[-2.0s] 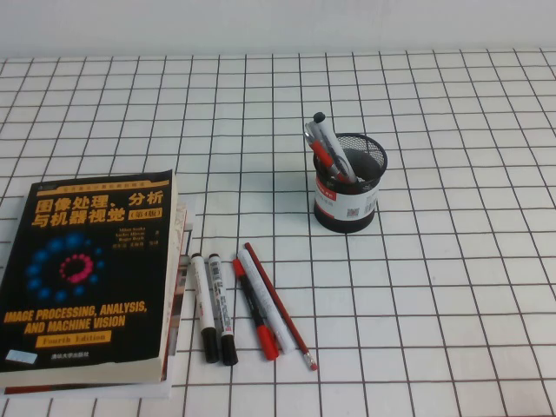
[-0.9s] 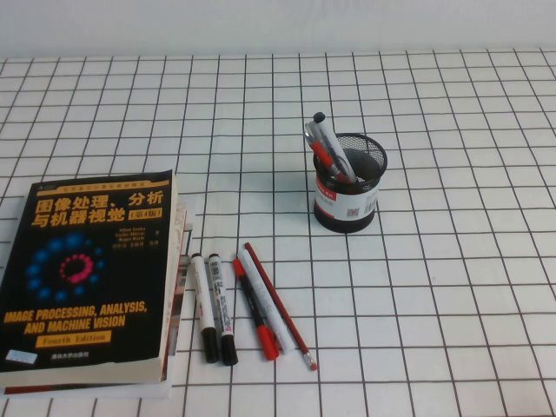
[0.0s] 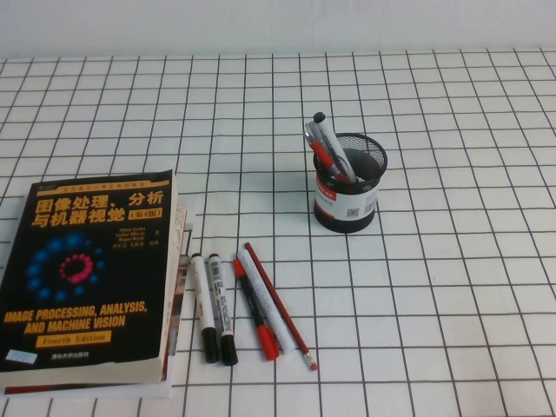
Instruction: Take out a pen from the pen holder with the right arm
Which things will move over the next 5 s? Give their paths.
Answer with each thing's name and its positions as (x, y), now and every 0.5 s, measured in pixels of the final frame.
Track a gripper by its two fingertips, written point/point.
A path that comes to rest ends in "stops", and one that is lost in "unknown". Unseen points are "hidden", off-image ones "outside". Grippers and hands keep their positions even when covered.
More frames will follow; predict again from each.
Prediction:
black robot gripper: outside outside outside (397, 233)/(394, 204) (297, 224)/(297, 183) (289, 213)/(303, 176) (301, 193)/(329, 167) (302, 180)/(331, 160) (306, 176)/(330, 160) (312, 169)/(329, 157) (314, 162)/(327, 155)

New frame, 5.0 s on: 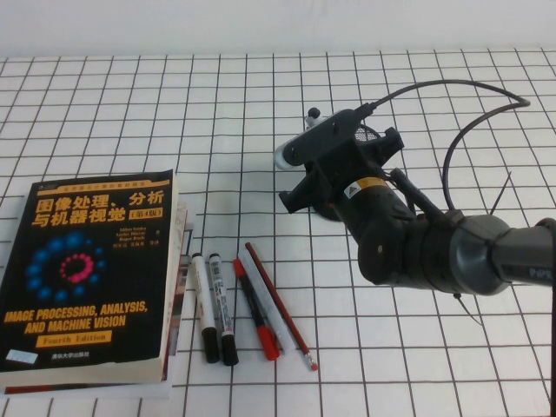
red retractable pen: (328, 162) hidden (328, 113) (281, 205) (290, 247) (300, 290) (301, 300) stops
black mesh pen holder: (347, 173) (334, 175) stops
white marker with black cap: (336, 153) hidden (324, 168) hidden hidden hidden hidden hidden (324, 168) stops
black robot gripper: (314, 162)/(327, 155) (312, 160)/(324, 152) (319, 105)/(332, 99) (263, 187)/(256, 160) (268, 221)/(269, 203) (272, 256)/(282, 246) (266, 268)/(284, 260) (276, 242)/(299, 233) (364, 249)/(370, 231) (493, 327)/(470, 287) (508, 311)/(497, 257)

